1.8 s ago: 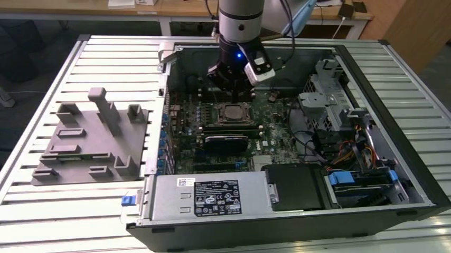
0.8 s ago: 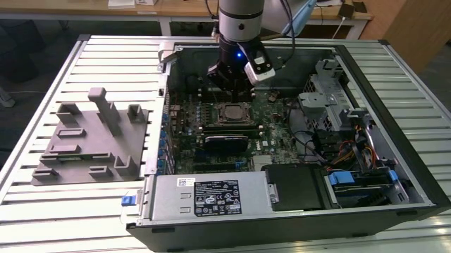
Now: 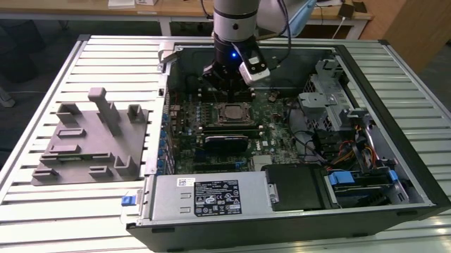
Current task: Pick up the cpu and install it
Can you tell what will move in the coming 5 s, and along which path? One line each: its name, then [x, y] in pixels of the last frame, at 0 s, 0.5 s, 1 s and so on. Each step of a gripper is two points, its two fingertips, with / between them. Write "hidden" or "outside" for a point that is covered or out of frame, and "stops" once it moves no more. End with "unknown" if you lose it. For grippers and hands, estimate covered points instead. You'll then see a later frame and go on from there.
gripper: [232, 103]/[231, 103] [228, 103]/[227, 103] [223, 104]/[222, 104] [218, 104]/[218, 104] [213, 104]/[213, 104] [210, 103]/[210, 103] [208, 101]/[208, 101] [207, 98]/[206, 98] [206, 94]/[206, 94] [206, 90]/[205, 90] [206, 90]/[205, 90]

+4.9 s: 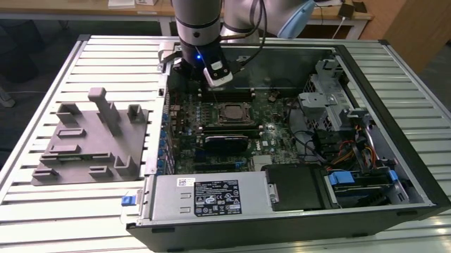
metal CPU socket lever: [214, 93] [216, 93] [219, 93] [223, 94] [229, 98] stops
gripper: [206, 90]/[205, 90] [209, 90]/[208, 90] [214, 90]/[214, 90] [219, 90]/[219, 90] [220, 91]/[220, 91] [222, 92]/[222, 92] [224, 93]/[223, 93] [225, 94]/[225, 94] [227, 94]/[227, 94] [230, 95]/[230, 95] [233, 95]/[233, 95]

